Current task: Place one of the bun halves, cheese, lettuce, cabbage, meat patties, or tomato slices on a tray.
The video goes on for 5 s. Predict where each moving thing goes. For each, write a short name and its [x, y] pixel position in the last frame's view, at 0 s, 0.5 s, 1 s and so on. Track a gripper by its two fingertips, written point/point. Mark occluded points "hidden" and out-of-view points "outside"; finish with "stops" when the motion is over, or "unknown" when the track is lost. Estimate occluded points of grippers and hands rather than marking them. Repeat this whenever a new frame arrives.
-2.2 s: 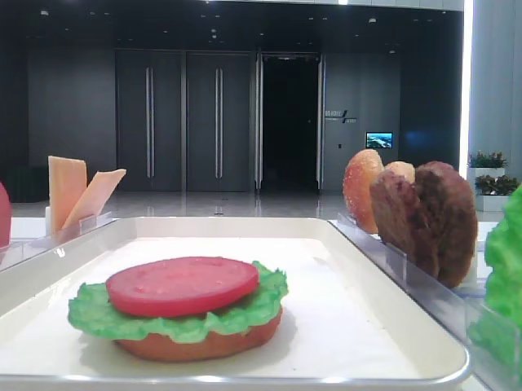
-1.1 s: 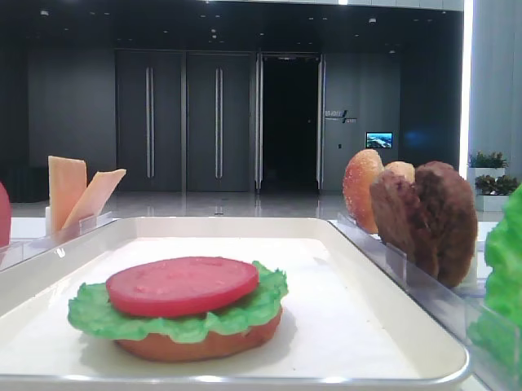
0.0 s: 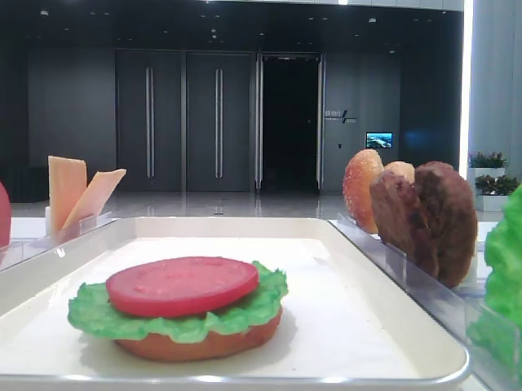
robot's right gripper: outside outside outside outside outside [391, 53]/[459, 58] [371, 78]/[442, 83] [334, 110]/[399, 118] [335, 164]/[400, 168] [338, 199]/[404, 201] [390, 208]/[425, 204]

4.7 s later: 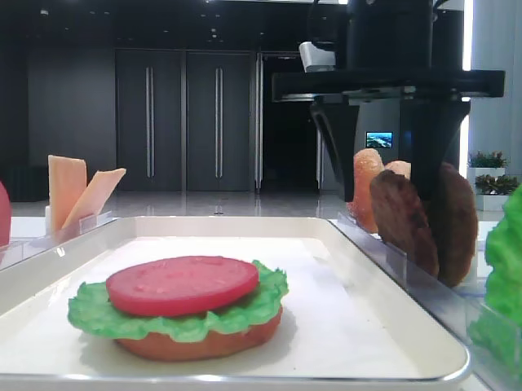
brown meat patty: [405, 226] [419, 223] [420, 214] [422, 164] [409, 80] [303, 19] [159, 8] [134, 29] [153, 105] [163, 162] [165, 189]
robot's right gripper: [346, 206]/[409, 206] [405, 206]/[427, 203] [404, 205]/[423, 203] [408, 138]/[429, 137] [401, 58]/[422, 60] outside outside outside [139, 68]/[159, 89] [172, 125]/[190, 144] [172, 166]/[189, 184]

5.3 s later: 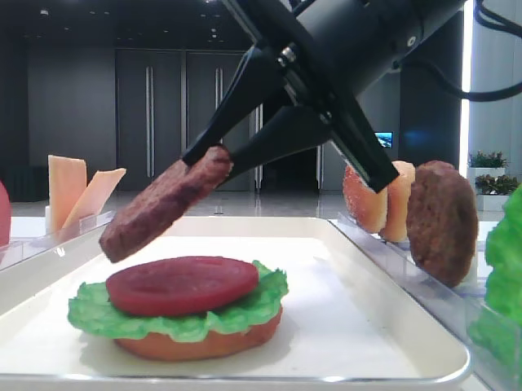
brown meat patty: [166, 204] [161, 234] [164, 238] [173, 256] [177, 273] stops
robot's right gripper: [181, 169]/[198, 187] [177, 199]/[195, 217] [175, 196]/[200, 222] [169, 186]/[227, 243] [218, 141]/[281, 191] [263, 51]/[324, 94] [351, 23]/[411, 54] outside outside outside outside

